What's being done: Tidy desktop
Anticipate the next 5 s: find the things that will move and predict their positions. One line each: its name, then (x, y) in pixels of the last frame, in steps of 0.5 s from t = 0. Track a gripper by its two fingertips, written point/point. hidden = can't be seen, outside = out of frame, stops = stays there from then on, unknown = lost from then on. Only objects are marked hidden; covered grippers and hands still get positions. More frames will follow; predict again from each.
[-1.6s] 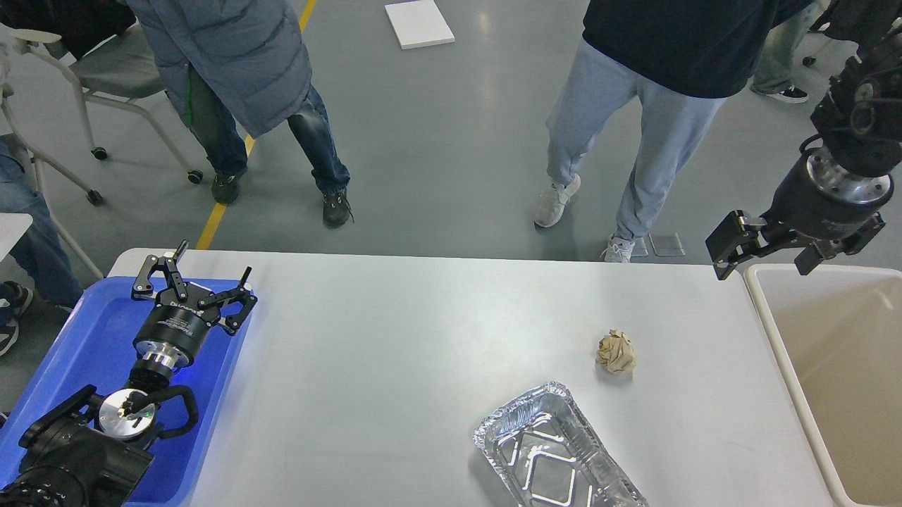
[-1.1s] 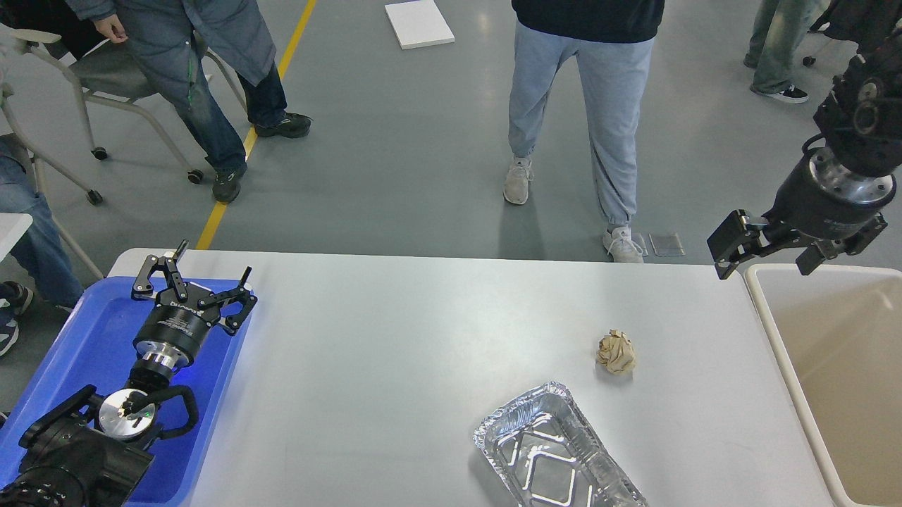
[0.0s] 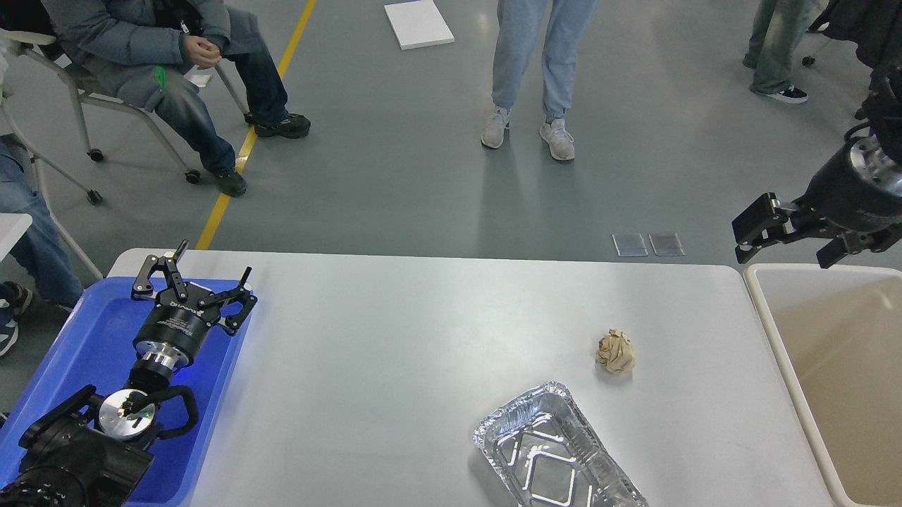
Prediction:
aluminum foil tray: (560, 462) (560, 462) (560, 462) (560, 462) (560, 462) (560, 462) (560, 462) (560, 462) (563, 455) (571, 439) (587, 410)
robot's right gripper: (728, 242)/(800, 249) (728, 226)/(799, 239) (700, 241)/(769, 238) (631, 300)/(691, 285) (587, 351)/(641, 333) (565, 408)/(616, 393) (563, 443)/(614, 431) (570, 461)/(607, 454) (585, 456)/(585, 456) (587, 444)/(587, 444) (602, 397)/(602, 397)

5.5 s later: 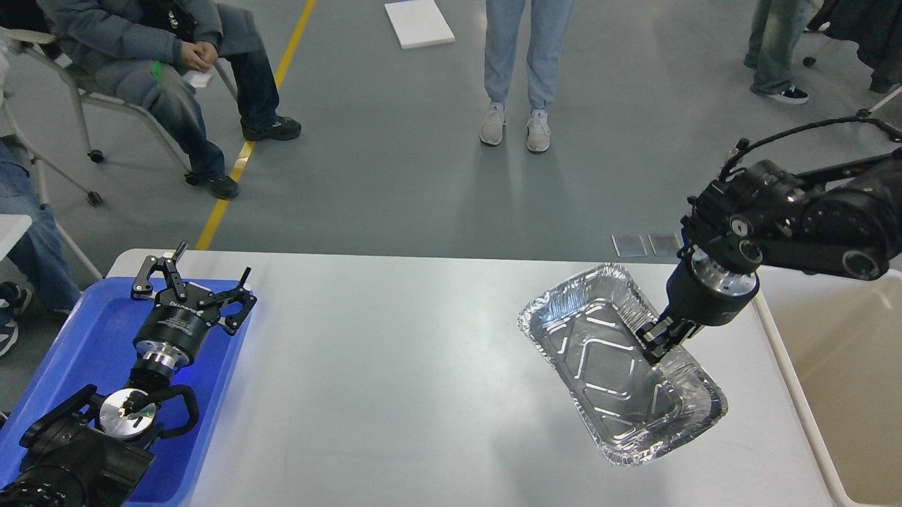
aluminum foil tray: (622, 363) (635, 319) (642, 301) (705, 267) (823, 261) (895, 276) (901, 300) (901, 335) (887, 376) (848, 425) hidden
robot's right gripper: (641, 346)/(641, 346) (649, 304)/(649, 304) (650, 296)/(650, 296) (738, 266)/(738, 266) (867, 280)/(867, 280) outside outside outside outside outside outside

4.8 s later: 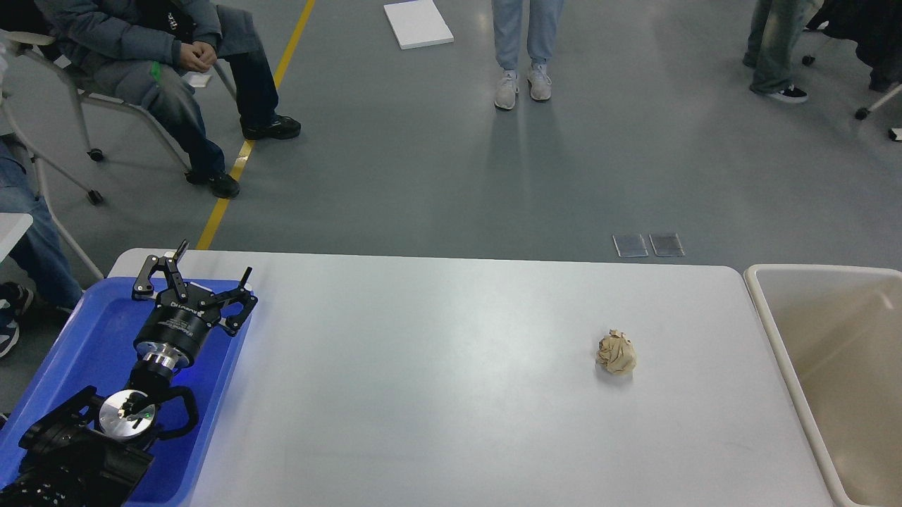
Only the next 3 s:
robot's right gripper: outside outside outside (868, 69)/outside (777, 134)/(860, 134) (724, 210)/(801, 210) (708, 258)/(781, 260)

